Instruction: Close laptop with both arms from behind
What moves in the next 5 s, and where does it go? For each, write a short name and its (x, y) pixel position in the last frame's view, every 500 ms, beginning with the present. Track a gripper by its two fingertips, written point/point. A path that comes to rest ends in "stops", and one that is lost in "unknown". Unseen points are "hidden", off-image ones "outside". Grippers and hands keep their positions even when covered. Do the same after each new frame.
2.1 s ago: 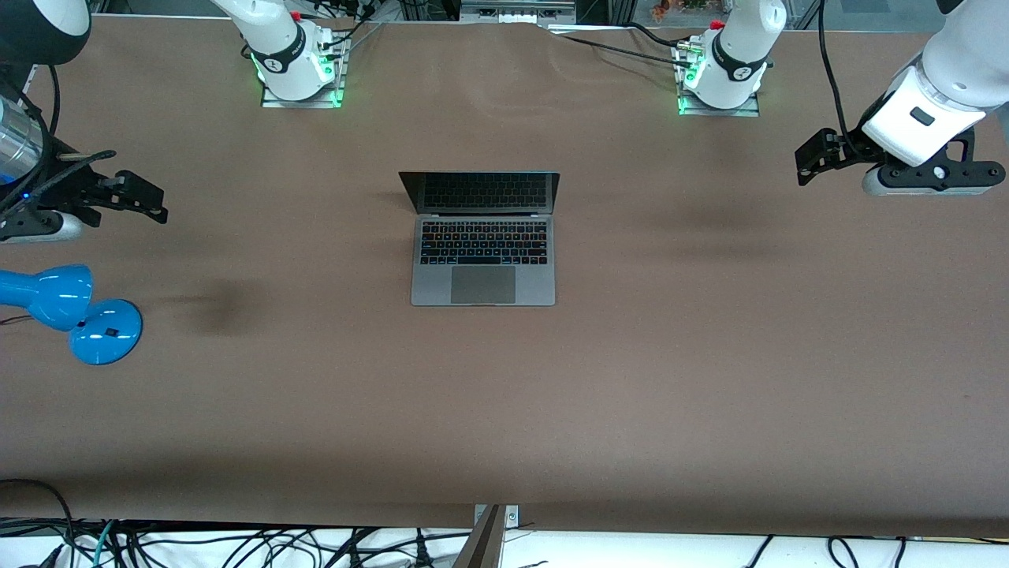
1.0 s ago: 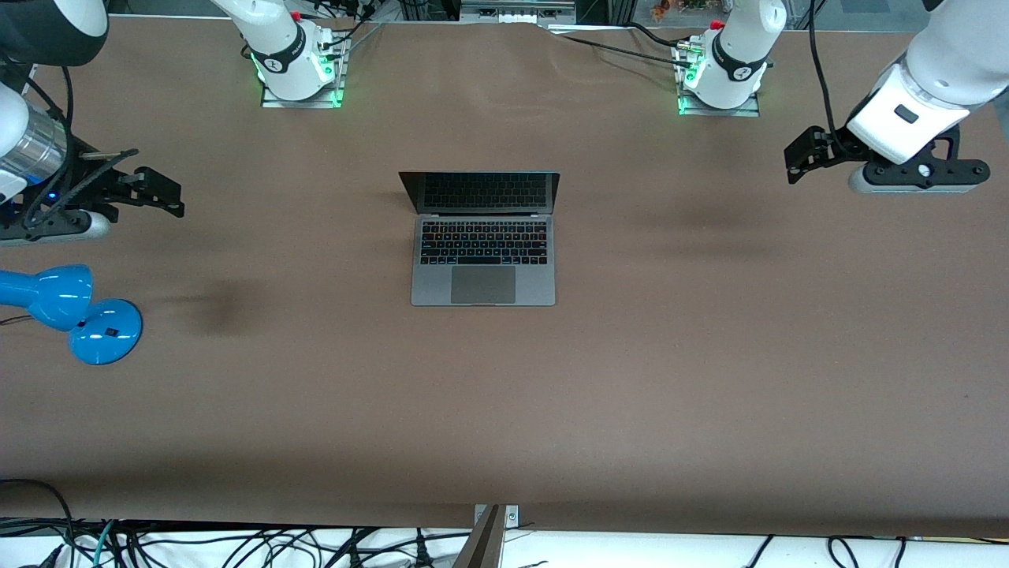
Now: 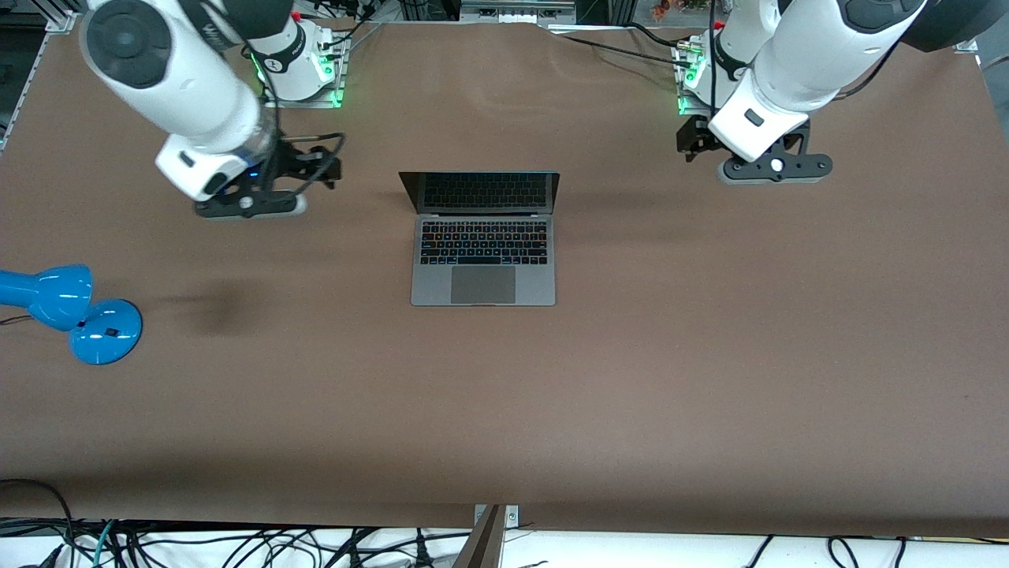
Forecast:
grey laptop: (481, 238) (481, 238) (481, 238) (481, 238) (481, 239) (481, 241) (482, 248) (482, 255) stops
robot's left gripper: (689, 156)/(747, 153) (636, 138)/(691, 135) (582, 131)/(627, 124) (548, 138)/(554, 137) (536, 155)/(537, 155) (530, 170)/(530, 170) (530, 179)/(531, 179) (530, 197)/(531, 196) (528, 213)/(529, 213) (526, 217)/(527, 217) (527, 223)/(528, 222)
robot's right gripper: (274, 187)/(331, 184) (354, 161)/(406, 162) (408, 147)/(425, 147) (414, 146)/(415, 146) (414, 148)/(415, 148) (418, 163)/(419, 163) (419, 172)/(419, 172) (417, 185)/(417, 185) (413, 200)/(413, 200) (413, 219)/(414, 219) (408, 233)/(408, 233)

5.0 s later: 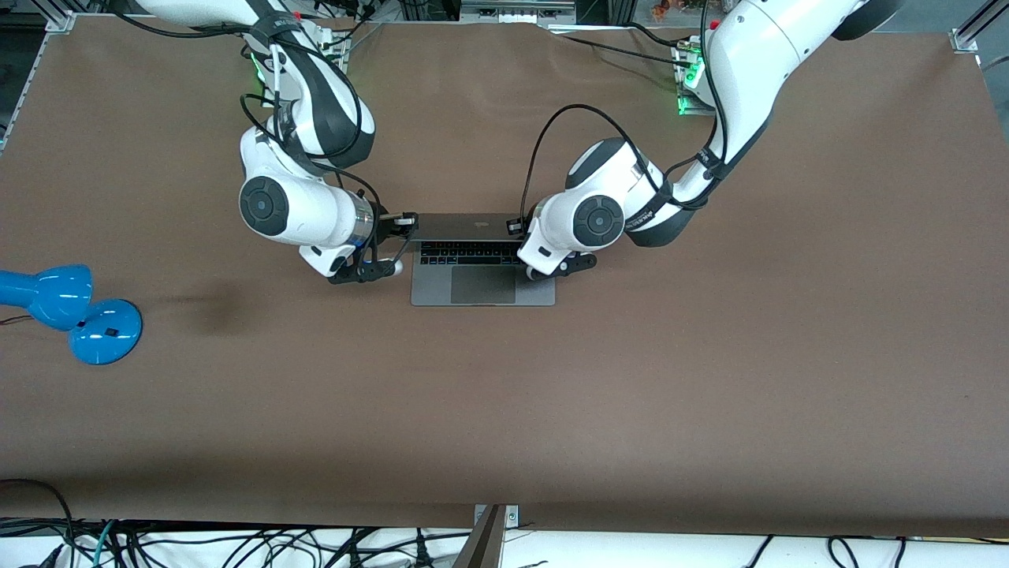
robot's left gripper: (527, 222)/(528, 222) (530, 229)/(530, 229) (529, 237)/(529, 237) (526, 242)/(526, 242) (523, 247)/(523, 247) (522, 248)/(523, 248) (523, 254)/(523, 254) (523, 255)/(523, 255) (522, 258)/(526, 257) (527, 256)/(560, 249) (607, 235)/(657, 231)
robot's right gripper: (408, 232)/(408, 232) (411, 248)/(412, 248) (414, 256)/(415, 256) (416, 268)/(417, 267) (414, 278)/(414, 278) (419, 285)/(419, 285) (421, 287)/(421, 287) (422, 292)/(423, 292) (425, 295)/(425, 295) (389, 294)/(415, 288) (272, 272)/(316, 264)

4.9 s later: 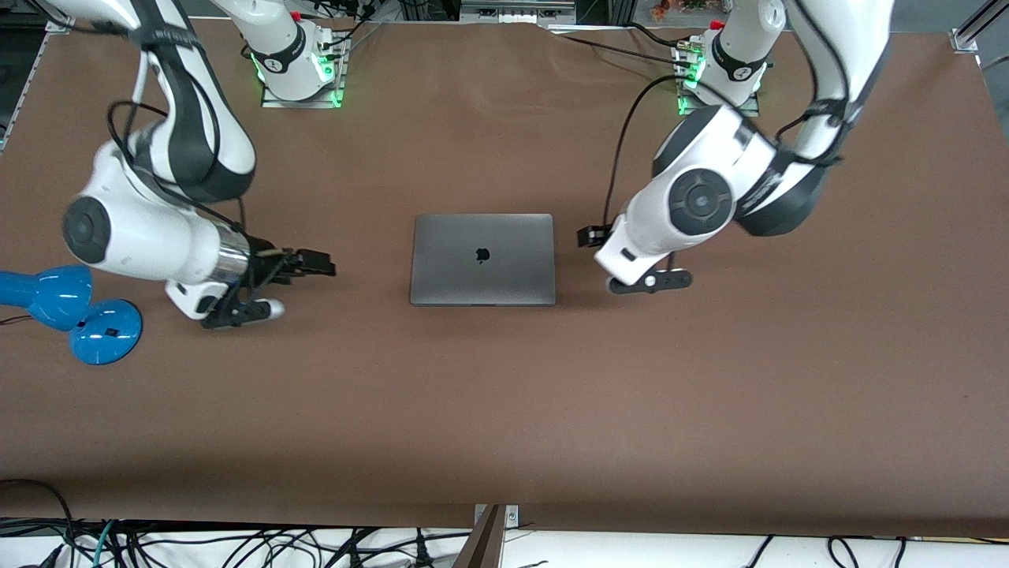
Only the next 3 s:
robot's left gripper: (591, 241)/(639, 237) (698, 217)/(754, 216) (805, 201)/(866, 199) (816, 182)/(877, 177) (826, 172)/(888, 168) (839, 185)/(902, 183) (824, 196)/(885, 197)
robot's right gripper: (292, 279)/(334, 271) (181, 250)/(237, 246) (112, 215)/(172, 217) (101, 188)/(163, 191) (101, 187)/(163, 190) (112, 187)/(172, 190) (113, 187)/(172, 190)

